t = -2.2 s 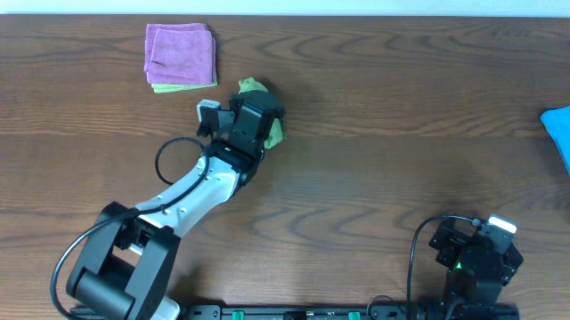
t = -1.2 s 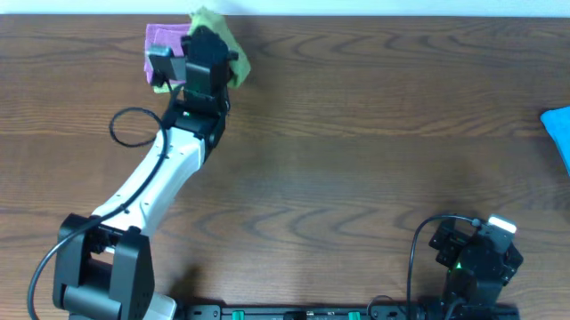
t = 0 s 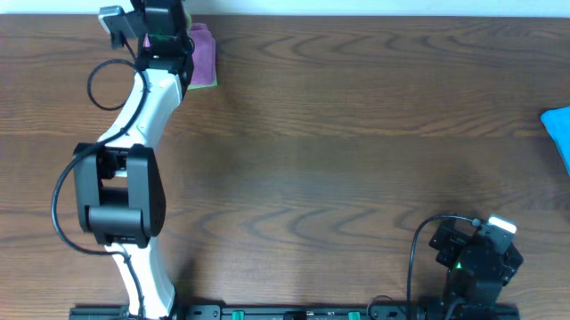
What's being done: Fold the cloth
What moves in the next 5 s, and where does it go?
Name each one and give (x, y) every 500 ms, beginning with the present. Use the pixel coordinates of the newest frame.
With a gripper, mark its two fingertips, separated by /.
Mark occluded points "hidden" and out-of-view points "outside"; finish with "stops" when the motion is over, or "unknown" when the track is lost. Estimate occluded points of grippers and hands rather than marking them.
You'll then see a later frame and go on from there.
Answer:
green cloth: (169, 18) (175, 22) (179, 30) (184, 37) (188, 45) (186, 50) (185, 55) (185, 60) stops
robot's left gripper: outside outside outside (175, 9)/(174, 8) (179, 34)/(179, 34) (161, 66)/(153, 27) (171, 56)/(162, 15) (153, 102)/(144, 59) (173, 115)/(185, 77) (150, 95)/(168, 60) (162, 105)/(187, 74)

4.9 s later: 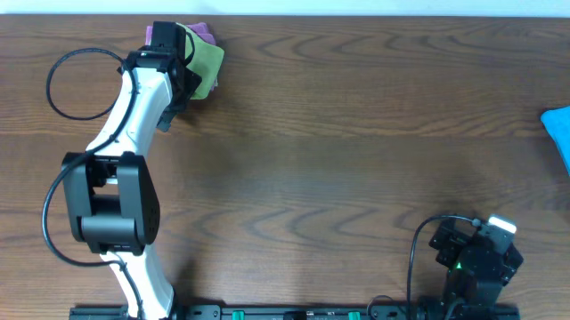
robot's left gripper: (160, 117)/(184, 86) (180, 97)/(202, 68) (172, 91)/(193, 61) (179, 95)/(199, 66) (186, 81)/(196, 67) (195, 60)/(196, 58) (195, 60)/(195, 59) (185, 66)/(185, 62) (185, 84)/(186, 48) (199, 113)/(204, 77) (204, 88)/(211, 54)

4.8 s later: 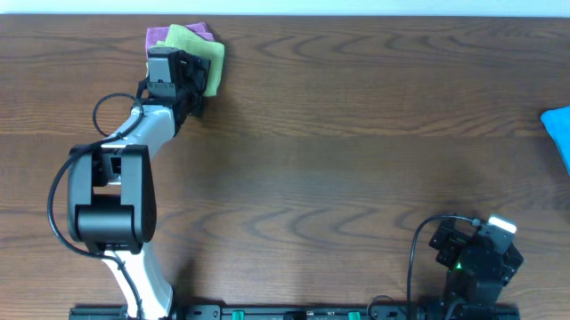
green cloth: (186, 59) (188, 56) (187, 55) (182, 52) (176, 48) (178, 50) (179, 50) (178, 49) (178, 50) (179, 53) (179, 54)
robot's left gripper: (200, 92)/(207, 57) (210, 82)/(215, 62) (205, 76)/(206, 67) (188, 67)/(189, 59) (178, 63)/(178, 54) (181, 62)/(181, 52) (189, 67)/(189, 57) (179, 53)/(179, 44) (181, 75)/(182, 41) (184, 95)/(187, 59) (187, 114)/(198, 76)

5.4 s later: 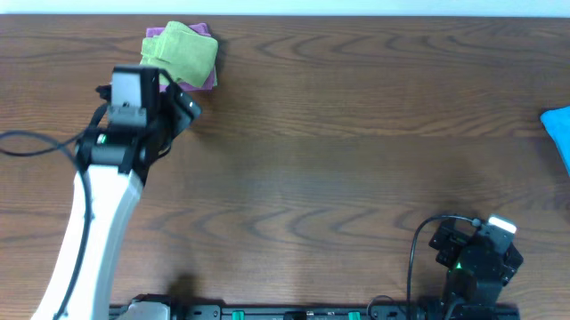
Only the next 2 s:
robot's left gripper: (153, 130)/(187, 100) (131, 209)/(172, 190) (134, 237)/(174, 222) (132, 230)/(176, 224) (133, 230)/(178, 224)

